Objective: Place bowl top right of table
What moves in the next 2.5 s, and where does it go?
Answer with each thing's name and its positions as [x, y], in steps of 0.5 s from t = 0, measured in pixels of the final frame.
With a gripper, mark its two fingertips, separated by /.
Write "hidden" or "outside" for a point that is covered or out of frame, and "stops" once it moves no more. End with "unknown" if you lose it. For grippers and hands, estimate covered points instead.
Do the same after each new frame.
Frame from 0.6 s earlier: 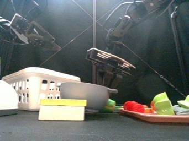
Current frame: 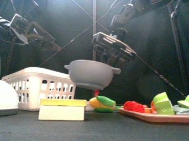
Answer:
gray bowl with handles: [92, 74] [115, 70] [136, 84] [147, 97] [147, 102] [147, 102]
right gripper: [105, 71]/[108, 73] [124, 67]/[127, 68] [146, 81]/[149, 82] [157, 94]/[163, 95] [151, 98]/[165, 99] [149, 97]/[165, 98]

